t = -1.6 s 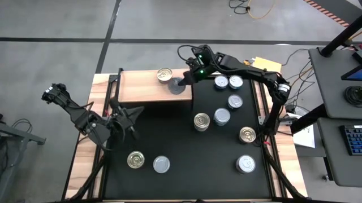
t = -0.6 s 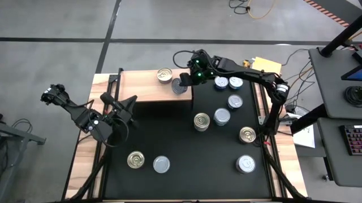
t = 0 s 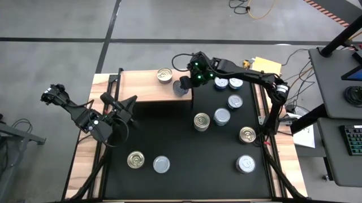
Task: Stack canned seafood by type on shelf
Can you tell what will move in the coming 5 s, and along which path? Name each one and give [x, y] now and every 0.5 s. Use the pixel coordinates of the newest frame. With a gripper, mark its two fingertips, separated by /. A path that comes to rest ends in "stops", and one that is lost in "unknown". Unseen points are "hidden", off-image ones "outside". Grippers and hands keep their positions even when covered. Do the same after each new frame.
left gripper: [136, 95]/[137, 97] [136, 95]/[137, 97] [136, 96]/[137, 97] [136, 96]/[137, 98] [136, 96]/[138, 98] [136, 96]/[138, 98] [136, 96]/[138, 98] [136, 96]/[138, 98] [136, 96]/[138, 98] [139, 100]/[141, 101] [146, 110]/[147, 111]
right gripper: [180, 86]/[183, 90] [180, 86]/[182, 89] [180, 86]/[182, 89] [180, 86]/[182, 89] [179, 86]/[181, 89] [179, 86]/[181, 90] [178, 86]/[180, 90] [177, 87]/[180, 91] [180, 85]/[183, 89] [182, 83]/[187, 87] [186, 93]/[189, 96]

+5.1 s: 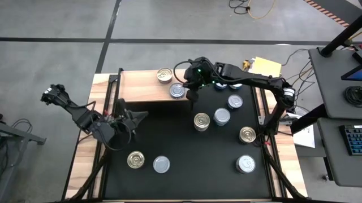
left gripper: [148, 112]/[148, 113] [158, 109]/[159, 110] [168, 106]/[169, 107] [179, 103]/[179, 104] [180, 101]/[181, 102] [180, 99]/[181, 101] [180, 97]/[180, 99] stops

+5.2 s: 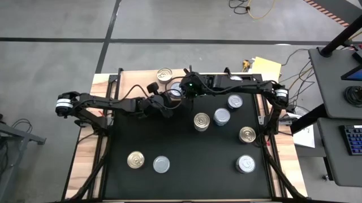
left gripper: [178, 96]/[178, 98] [176, 99]/[177, 101] [174, 103]/[175, 105] [175, 97]/[175, 99] [175, 94]/[176, 97] [173, 91]/[175, 96] [171, 89]/[174, 96] [171, 92]/[173, 98] [172, 98]/[173, 103] stops

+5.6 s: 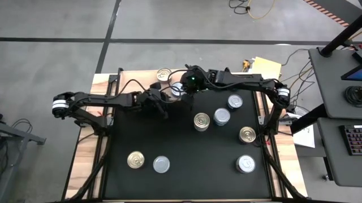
left gripper: [172, 95]/[174, 100] [172, 94]/[174, 99] [172, 93]/[174, 98] [172, 92]/[174, 97] [172, 91]/[174, 96] [170, 96]/[172, 101] [166, 110]/[167, 115] [166, 124]/[165, 130] [164, 139]/[161, 145] [157, 155]/[153, 160] [159, 157]/[155, 165]
right gripper: [182, 97]/[186, 100] [180, 96]/[185, 100] [179, 95]/[184, 99] [180, 96]/[184, 100] [180, 97]/[184, 100] [183, 98]/[188, 101] [191, 101]/[196, 104] [200, 115]/[202, 120] [205, 129]/[206, 135] [203, 141]/[205, 147] [194, 145]/[196, 151]

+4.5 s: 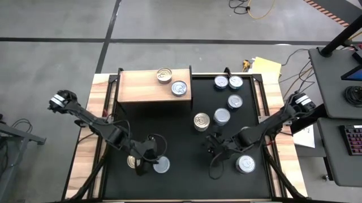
can with plain silver end: [161, 164] [161, 164] [165, 162] [171, 158] stops
left gripper: [157, 155]/[153, 160] [159, 157]/[155, 165] [164, 156]/[160, 166] [169, 153]/[165, 165] [168, 153]/[165, 165] [166, 155]/[162, 166] [165, 156]/[160, 167] [163, 158]/[159, 167] [163, 158]/[159, 168] [163, 159]/[158, 168] [162, 161]/[157, 171]
right gripper: [203, 141]/[205, 147] [194, 145]/[196, 151] [190, 146]/[192, 153] [188, 147]/[190, 153] [186, 147]/[188, 154] [184, 149]/[187, 155] [182, 151]/[185, 157] [181, 151]/[183, 157] [181, 151]/[181, 157] [181, 150]/[179, 157] [178, 152]/[176, 159]

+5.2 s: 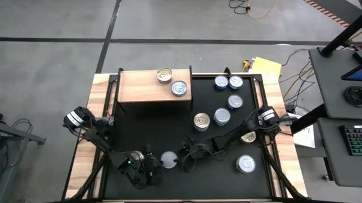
can with plain silver end: [169, 160] [167, 160] [173, 154] [178, 148] [179, 142] [179, 137] [176, 137] [175, 138] [173, 136] [169, 132] [166, 129]
left gripper: [161, 162]/[156, 172] [159, 163]/[154, 173] [159, 159]/[156, 168] [159, 155]/[159, 164] [162, 146]/[162, 155] [166, 134]/[166, 144] [171, 130]/[170, 143] [173, 132]/[172, 143] [171, 131]/[170, 139] [168, 129]/[167, 135] [165, 126]/[163, 130]
right gripper: [176, 153]/[174, 161] [169, 156]/[170, 165] [175, 150]/[176, 159] [181, 144]/[181, 153] [183, 138]/[183, 148] [182, 133]/[182, 142] [181, 133]/[181, 142] [181, 132]/[182, 145] [179, 130]/[180, 144] [174, 128]/[176, 141] [170, 126]/[171, 138]

